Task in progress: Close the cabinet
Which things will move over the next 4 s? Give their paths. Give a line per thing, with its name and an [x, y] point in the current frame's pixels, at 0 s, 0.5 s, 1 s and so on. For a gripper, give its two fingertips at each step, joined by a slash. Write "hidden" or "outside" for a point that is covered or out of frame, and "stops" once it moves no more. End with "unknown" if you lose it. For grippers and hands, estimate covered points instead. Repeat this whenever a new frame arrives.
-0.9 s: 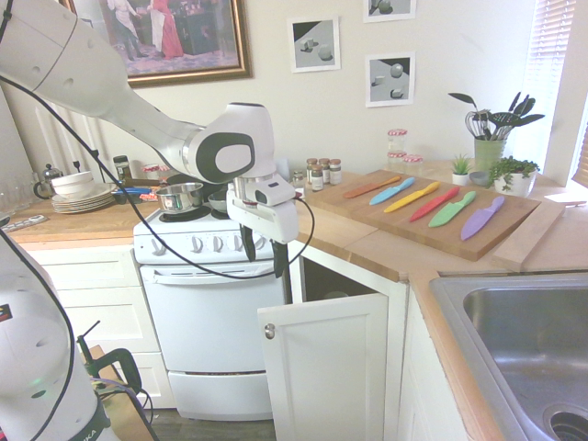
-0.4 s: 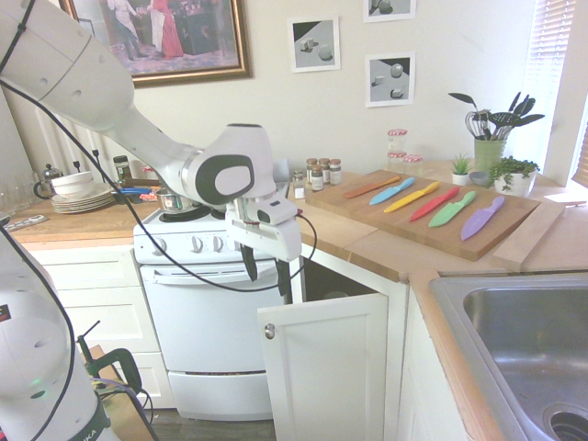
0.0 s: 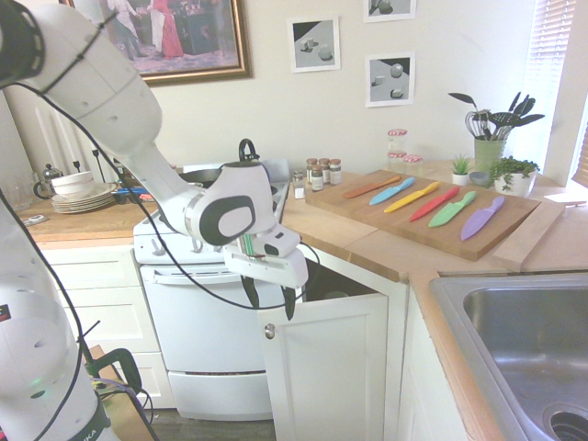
white cabinet door with silver knob: [327, 379] [327, 379] [327, 379] [327, 379] [327, 379] [327, 378] [327, 376] [331, 367] [341, 356]
robot gripper: [256, 308]/[289, 320] [279, 323]/[314, 332] [288, 327]/[323, 334] [291, 328]/[319, 333] [297, 329]/[312, 332] [298, 326]/[306, 328] [296, 318]/[300, 319] [295, 300]/[299, 301] [298, 277]/[302, 277]

